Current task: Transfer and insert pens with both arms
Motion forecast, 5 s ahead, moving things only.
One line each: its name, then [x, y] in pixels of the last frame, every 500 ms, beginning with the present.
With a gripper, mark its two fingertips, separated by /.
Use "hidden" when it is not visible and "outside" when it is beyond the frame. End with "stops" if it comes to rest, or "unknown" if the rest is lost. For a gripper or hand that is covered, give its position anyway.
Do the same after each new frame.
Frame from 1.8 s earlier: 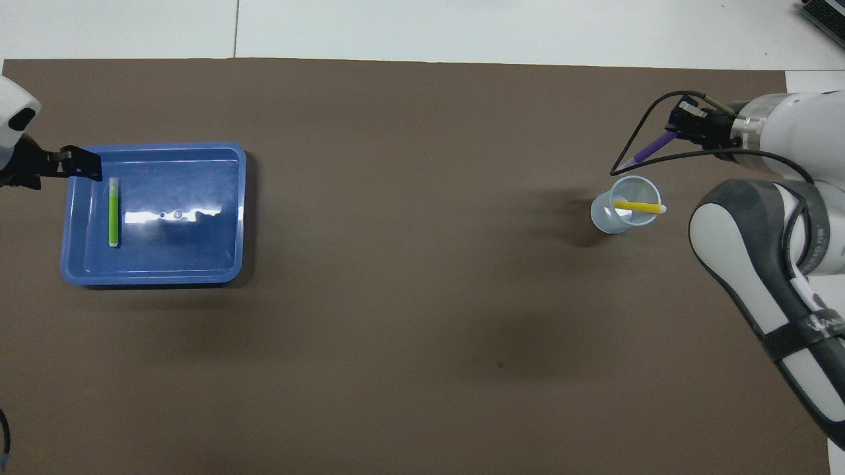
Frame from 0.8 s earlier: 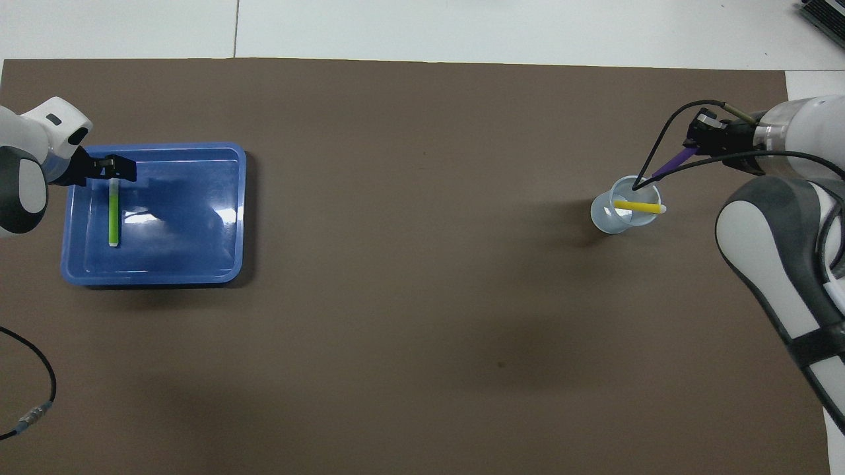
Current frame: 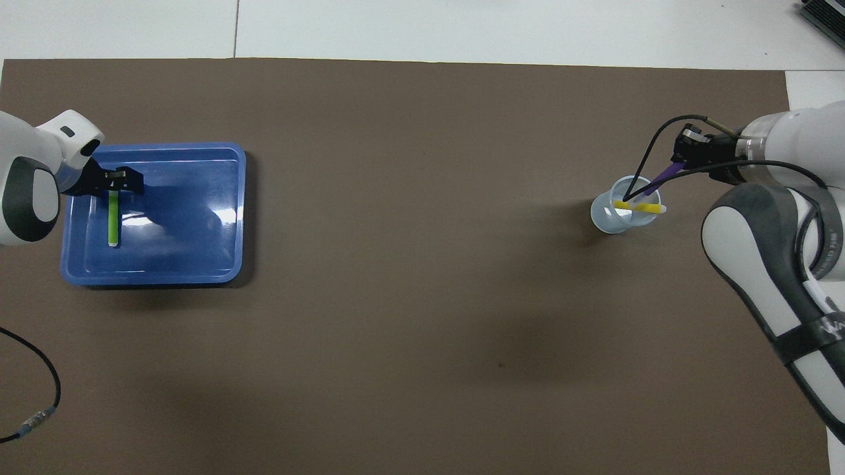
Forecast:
green pen: [114, 212] [118, 212] [120, 212] [112, 210] [109, 205] [95, 210] [129, 213] [207, 222] [281, 220] [354, 213] [409, 221]
purple pen: [654, 183] [647, 185] [639, 187] [630, 193] [630, 193] [630, 193] hidden hidden hidden hidden hidden
robot's left gripper: [137, 187]/[99, 191] [128, 187]/[112, 188] [125, 187]/[116, 188] [115, 185]/[106, 185] [112, 176]/[103, 178] [83, 175]/[73, 179] [115, 186]/[106, 193] [187, 199]/[180, 209] [251, 211]/[249, 223] [314, 210]/[316, 222] [369, 224]/[372, 236]
robot's right gripper: [684, 161]/[676, 156] [675, 165]/[668, 159] [677, 169]/[661, 157] [693, 178]/[651, 147] [690, 190]/[645, 153] [649, 201]/[605, 162] [632, 222]/[581, 186] [604, 240]/[560, 192] [561, 255]/[528, 196] [520, 272]/[499, 206] [500, 243]/[493, 174]

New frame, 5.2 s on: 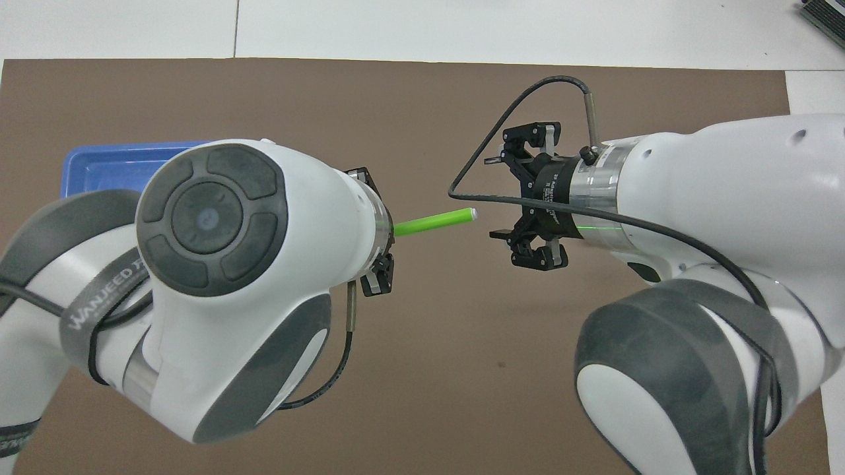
green pen: [426, 224] [434, 218] [437, 218] [439, 222] [440, 222] [443, 222] [483, 235] [605, 240] [679, 240] [689, 216] [685, 190]
robot's left gripper: [383, 225]/[386, 237] [390, 219]/[393, 231] [393, 219]/[396, 231] [394, 220]/[397, 232] [394, 214]/[399, 236] [387, 189]/[400, 260] [345, 165]/[345, 236] [258, 146]/[247, 212] [161, 146]/[134, 207] [121, 152]/[75, 201] [91, 190]/[25, 213]
robot's right gripper: [497, 231]/[492, 164] [481, 232]/[475, 172] [466, 232]/[461, 189] [464, 223]/[462, 209] [465, 224]/[463, 210] [467, 224]/[465, 210] [508, 232]/[504, 219] [635, 229]/[629, 218] [706, 225]/[697, 216] [728, 199]/[719, 192] [724, 168]/[715, 160]

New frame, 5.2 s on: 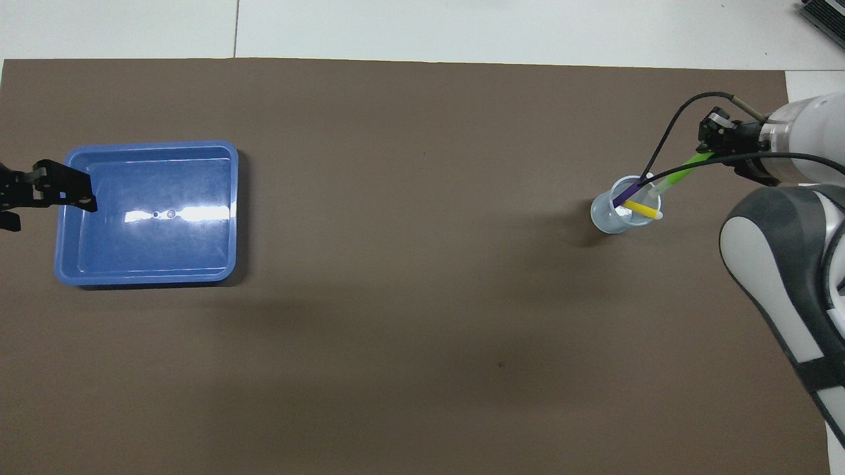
green pen: [676, 177] [666, 170] [655, 170] [622, 199] stops
robot's left gripper: [88, 204]/[16, 222] [89, 220]/[14, 230] [104, 229]/[31, 238] [106, 220]/[34, 226] [109, 220]/[37, 224] [110, 218]/[38, 223] [108, 218]/[36, 223] [113, 217]/[41, 221] [118, 209]/[47, 213] stops
robot's right gripper: [712, 155]/[703, 147] [697, 149]/[689, 142] [680, 152]/[673, 145] [690, 162]/[663, 139] [704, 166]/[661, 131] [736, 174]/[679, 146] [841, 208]/[768, 196] outside/[800, 209] outside/[777, 205] [836, 213]/[762, 214] [833, 221]/[762, 219]

